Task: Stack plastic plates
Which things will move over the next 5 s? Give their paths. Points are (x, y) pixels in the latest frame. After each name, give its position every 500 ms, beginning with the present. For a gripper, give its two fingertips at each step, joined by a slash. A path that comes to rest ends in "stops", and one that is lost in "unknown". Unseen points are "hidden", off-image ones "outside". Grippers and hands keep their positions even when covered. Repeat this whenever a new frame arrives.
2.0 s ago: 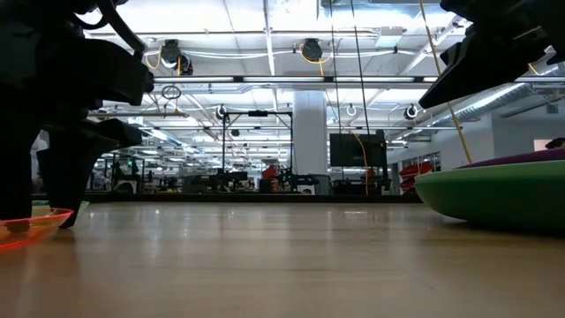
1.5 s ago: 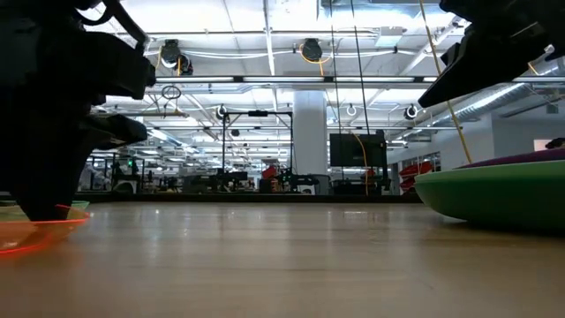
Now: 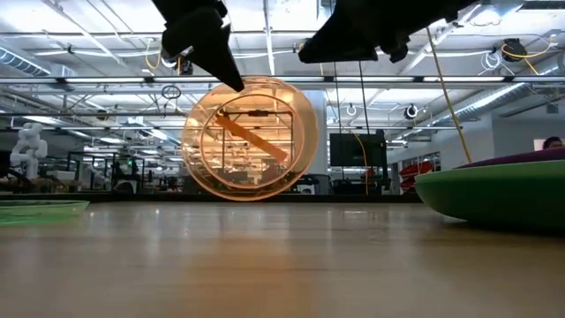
translucent orange plastic plate: (250, 139) (260, 133) (265, 130) (264, 129) (262, 130) (352, 107) (491, 71) hidden hidden hidden hidden
robot's left gripper: (242, 88)/(242, 88) (248, 83)/(248, 83) (252, 80)/(252, 80) (252, 80)/(252, 81) (251, 75)/(251, 82) (238, 38)/(237, 42) (234, 28)/(232, 31) (229, 32)/(228, 35) (208, 50)/(203, 50) (101, 119)/(84, 119) (43, 177)/(19, 175)
robot's right gripper: (303, 59)/(305, 60) (300, 90)/(311, 94) (303, 95)/(308, 97) (304, 97)/(305, 97) (304, 96)/(304, 96) (313, 89)/(313, 89) (516, 78)/(516, 78) (522, 101)/(522, 102) (512, 107)/(513, 117) (437, 74)/(437, 84) (425, 67)/(422, 77)

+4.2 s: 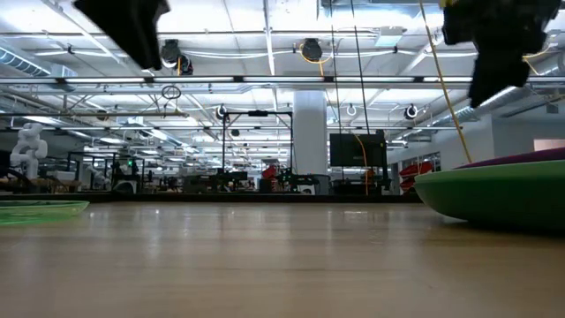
translucent green plastic plate: (29, 212) (29, 212) (29, 212) (29, 212) (30, 212) (40, 203) (99, 158) (226, 76) (254, 79) (267, 81) (276, 83)
robot's left gripper: (164, 69)/(153, 67) (59, 162)/(40, 163) (41, 175)/(12, 176) (21, 190)/outside (16, 213)/outside outside (61, 138)/(61, 138) (181, 49)/(181, 49) (215, 58)/(215, 58) (228, 58)/(228, 58) (236, 63)/(232, 63)
robot's right gripper: (474, 98)/(475, 108) (431, 70)/(429, 80) (420, 68)/(419, 77) (416, 62)/(414, 71) (414, 60)/(412, 69) (409, 59)/(408, 68) (396, 63)/(393, 70) (331, 14)/(323, 21) (296, 35)/(290, 37) (296, 50)/(291, 50) (298, 57)/(298, 57)

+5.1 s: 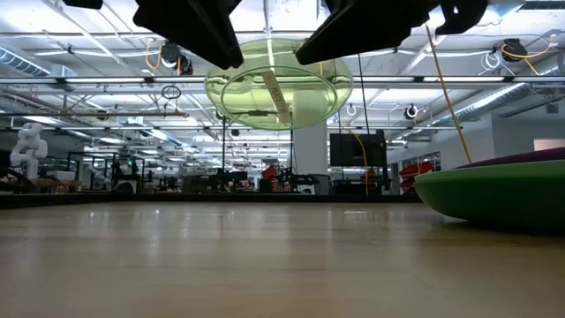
translucent green plastic plate: (278, 84) (335, 75) (464, 109) hidden hidden hidden hidden hidden hidden hidden hidden
robot's left gripper: (238, 62)/(230, 63) (236, 41)/(223, 44) (233, 20)/(222, 19) (233, 29)/(220, 28) (209, 35)/(198, 31) (197, 32)/(189, 29) (183, 60)/(176, 58) (152, 65)/(146, 62) (141, 75)/(135, 69) (142, 100)/(139, 93) (144, 97)/(141, 91)
robot's right gripper: (298, 57)/(298, 57) (347, 44)/(347, 44) (493, 59)/(493, 59) outside outside/(553, 109) (396, 51)/(390, 52) (312, 62)/(306, 64) (384, 69)/(378, 73) (444, 80)/(436, 84) (451, 79)/(444, 79) (445, 87)/(442, 88)

